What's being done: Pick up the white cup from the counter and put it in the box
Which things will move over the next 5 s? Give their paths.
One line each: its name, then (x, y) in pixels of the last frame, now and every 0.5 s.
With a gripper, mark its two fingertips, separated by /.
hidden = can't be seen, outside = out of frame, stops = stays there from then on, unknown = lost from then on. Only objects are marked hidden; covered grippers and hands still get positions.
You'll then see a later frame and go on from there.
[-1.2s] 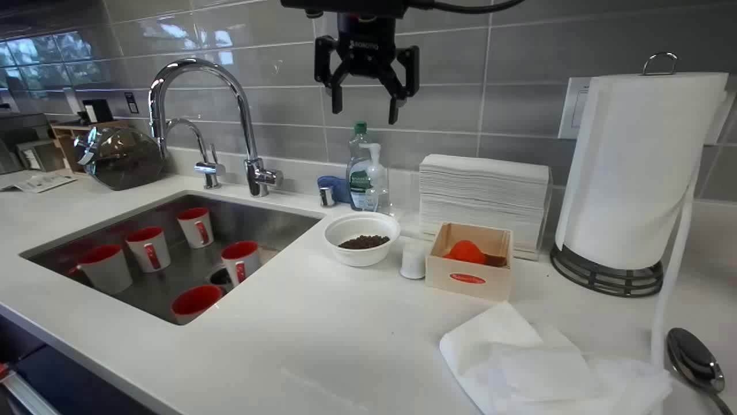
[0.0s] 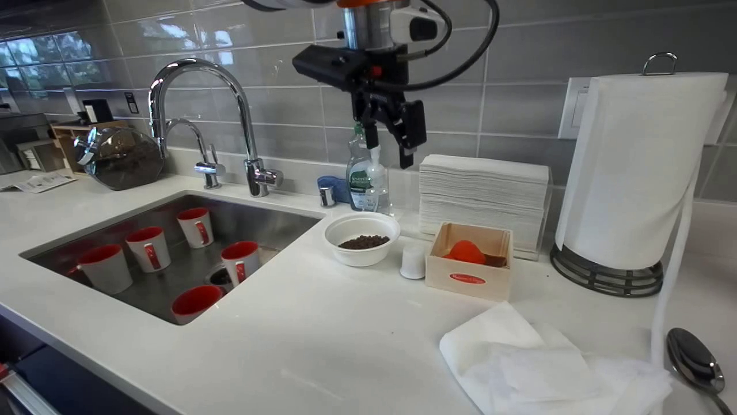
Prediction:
small white cup: (413, 261) (413, 261) (413, 261) (413, 261) (413, 261) (413, 261) (417, 257) (421, 238) (429, 214) (469, 221) (494, 232)
gripper: (407, 167)/(374, 150) (398, 201)/(385, 178) (397, 230)/(403, 203) (399, 246)/(414, 219) (403, 253)/(416, 227) (412, 263)/(423, 238) (416, 263)/(419, 253) (422, 250)/(425, 242) (425, 219)/(429, 210) (470, 228)/(474, 218) (492, 240)/(496, 229)

